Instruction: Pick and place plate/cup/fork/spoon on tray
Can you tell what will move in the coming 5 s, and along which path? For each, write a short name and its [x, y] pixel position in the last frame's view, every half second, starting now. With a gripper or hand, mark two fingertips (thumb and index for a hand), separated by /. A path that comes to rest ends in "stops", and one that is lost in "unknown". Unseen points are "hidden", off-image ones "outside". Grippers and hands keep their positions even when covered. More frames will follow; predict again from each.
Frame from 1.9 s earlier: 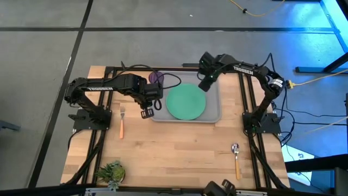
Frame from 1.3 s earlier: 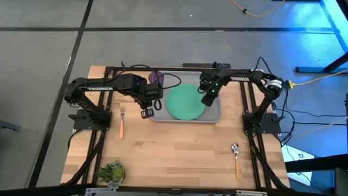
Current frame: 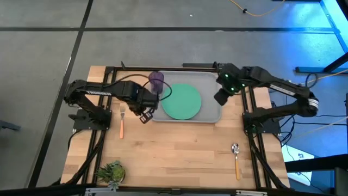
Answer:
hand on the left: outside outside outside [67, 30]/[62, 33] [95, 7]/[91, 8] outside outside outside outside outside outside
hand on the right: outside outside outside [135, 32]/[132, 35] [157, 19]/[153, 22] [161, 13]/[156, 15] outside [227, 2]/[223, 3] outside outside outside
robot's left gripper: [139, 110]/[140, 111] [134, 123]/[135, 124] [131, 126]/[133, 127] [133, 124]/[134, 125] stops
robot's right gripper: [217, 97]/[217, 97] [223, 112]/[224, 112] [234, 136]/[235, 136] [233, 145]/[234, 145] stops

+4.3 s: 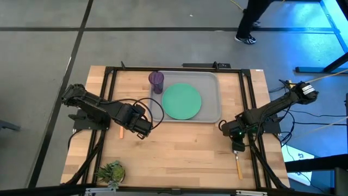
spoon with orange handle: [238, 161] [238, 161] [235, 161] [232, 161] [231, 161] [231, 161] [231, 161] [231, 161] [230, 161] stops
hand on the right: outside outside outside outside [283, 9]/[279, 9] [295, 7]/[291, 7] [317, 8]/[313, 8] [335, 8]/[331, 8] [330, 9]/[326, 8] outside outside

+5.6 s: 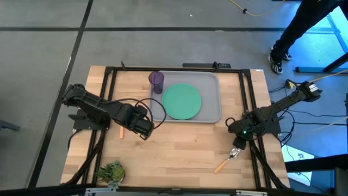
spoon with orange handle: [227, 160] [224, 157] [220, 150] [215, 143] [214, 130] [210, 120] [210, 114] [210, 110] [208, 108] [203, 104] [203, 104]
robot's right gripper: [236, 148]/[236, 148] [234, 146]/[234, 146] [231, 139]/[231, 139] [224, 130]/[224, 130] [221, 116]/[221, 116] [215, 105]/[215, 105] [215, 100]/[215, 100] [213, 92]/[213, 92] [210, 93]/[210, 93] [208, 91]/[208, 91] [204, 99]/[204, 99]

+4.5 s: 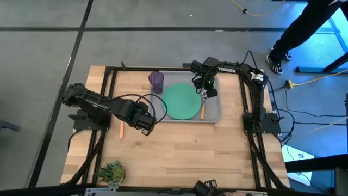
hand on the right: outside outside outside outside outside [337, 35]/[331, 37] [332, 28]/[327, 29] [335, 16]/[331, 16] outside outside outside
robot's left gripper: [139, 122]/[140, 123] [139, 122]/[140, 123] [139, 122]/[140, 123] [139, 122]/[140, 123] [139, 122]/[140, 123] [139, 122]/[140, 123] [139, 122]/[140, 123] [139, 122]/[140, 123] [137, 121]/[138, 122] [131, 126]/[133, 127] [118, 131]/[120, 131]
robot's right gripper: [208, 91]/[208, 91] [204, 99]/[204, 99] [206, 94]/[206, 94] [205, 92]/[205, 92] [205, 93]/[205, 93] [204, 90]/[204, 90] [204, 88]/[204, 88] [209, 95]/[209, 95] [208, 97]/[208, 97] [207, 93]/[207, 93] [208, 92]/[208, 92]

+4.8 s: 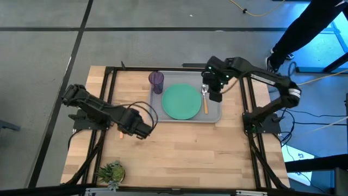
hand on the right: outside outside outside [302, 48]/[297, 49] [329, 66]/[324, 66] outside outside outside outside outside outside
robot's left gripper: [125, 129]/[127, 130] [117, 131]/[117, 131] [119, 128]/[121, 129] [117, 129]/[118, 129] [117, 125]/[118, 125] [117, 123]/[118, 123] [122, 119]/[123, 119] stops

